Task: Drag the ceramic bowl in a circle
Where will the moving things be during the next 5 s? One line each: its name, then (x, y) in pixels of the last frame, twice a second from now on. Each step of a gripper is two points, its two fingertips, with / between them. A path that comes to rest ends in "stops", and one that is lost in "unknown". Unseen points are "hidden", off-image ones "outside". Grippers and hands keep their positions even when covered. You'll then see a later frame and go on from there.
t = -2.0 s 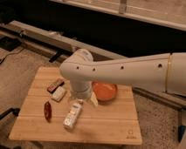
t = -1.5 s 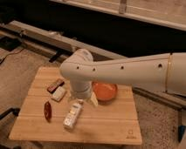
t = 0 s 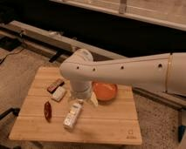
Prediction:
orange ceramic bowl: (103, 90) (103, 90) (103, 90) (103, 90) (103, 90) (103, 90) (103, 90) (104, 90) (104, 96) (100, 102) (93, 108)
robot's right gripper: (95, 109)/(71, 105) (95, 109)/(71, 105) (95, 109)/(71, 105) (106, 106)/(84, 101) (115, 106)/(96, 98) (120, 106)/(102, 98) (123, 107)/(106, 99) (118, 107)/(108, 103) (115, 105)/(114, 105) (124, 109)/(123, 109) (116, 118)/(114, 117)

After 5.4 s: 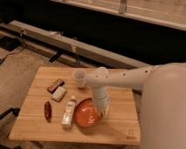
orange ceramic bowl: (88, 112) (92, 102) (99, 97) (110, 96) (115, 101) (111, 113) (96, 121) (85, 116) (92, 103) (104, 96) (107, 98)
clear plastic bottle: (69, 113) (68, 113) (67, 112) (67, 112) (67, 112) (67, 112) (67, 112) (65, 112) stops
robot's right gripper: (103, 119)/(102, 119) (103, 109)/(101, 109) (113, 98)/(112, 98) (124, 100)/(123, 100) (130, 107)/(129, 107) (129, 118)/(128, 117) (111, 125)/(110, 125) (97, 116)/(96, 116) (105, 103)/(104, 103) (120, 98)/(118, 98) (126, 104)/(116, 103)

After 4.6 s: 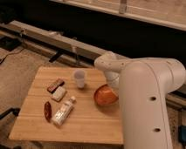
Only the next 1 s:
orange ceramic bowl: (107, 95) (107, 99) (107, 103)
robot's right gripper: (121, 99)/(119, 99) (127, 107)/(114, 103) (128, 114)/(108, 106)

